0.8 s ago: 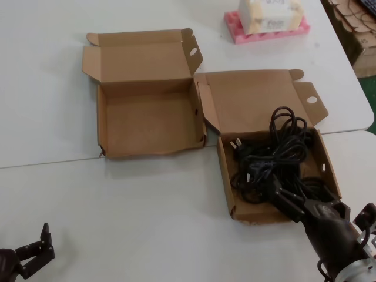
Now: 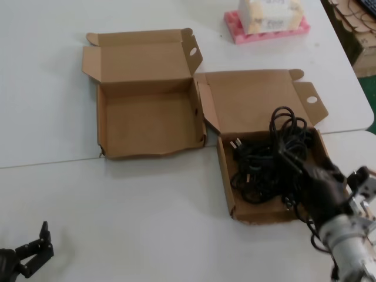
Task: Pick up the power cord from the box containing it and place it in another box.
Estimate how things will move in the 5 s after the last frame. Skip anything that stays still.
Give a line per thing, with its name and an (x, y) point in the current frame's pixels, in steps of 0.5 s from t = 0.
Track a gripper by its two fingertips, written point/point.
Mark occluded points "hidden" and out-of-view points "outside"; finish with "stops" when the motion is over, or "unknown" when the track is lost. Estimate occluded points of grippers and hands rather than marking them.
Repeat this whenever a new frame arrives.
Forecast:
black bundled power cord: (264, 168) (264, 168) (264, 168) (266, 166) (271, 160) (273, 155) (263, 156) (249, 154) (216, 136) (182, 117) (163, 106)
black power cord with wide loops: (286, 145) (286, 145) (286, 145) (285, 144) (284, 140) (283, 136) (275, 140) (270, 143) stops
robot's left gripper: outside/(64, 212) (8, 209)/(58, 208) (20, 206)/(49, 205) (30, 204)/(40, 204) stops
robot's right gripper: (280, 143)/(327, 160) (269, 140)/(314, 158) (265, 144)/(305, 161) (270, 142)/(297, 153) (278, 137)/(289, 143) (286, 123)/(292, 127) (267, 118)/(271, 121) (248, 125)/(252, 128) (190, 90)/(194, 93) (161, 84)/(166, 86) (165, 86)/(174, 91)

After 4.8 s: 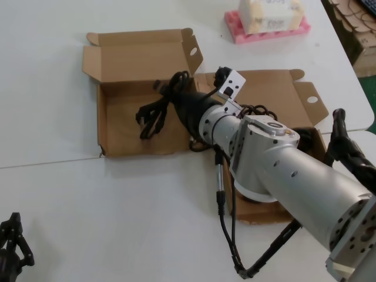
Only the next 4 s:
robot's left gripper: (32, 204)/(38, 203) (32, 204)/(38, 203) (32, 204)/(38, 203) (32, 204)/(38, 203) (26, 204)/(44, 204) (12, 208)/(55, 207) (2, 212)/(61, 210) outside/(65, 213) outside/(65, 213)
robot's right gripper: (161, 86)/(168, 90) (170, 81)/(186, 90) (151, 33)/(181, 53) (159, 23)/(190, 46) (177, 59)/(216, 82) (203, 93)/(242, 113) (231, 126)/(272, 142) (261, 160)/(307, 172) (277, 177)/(326, 187)

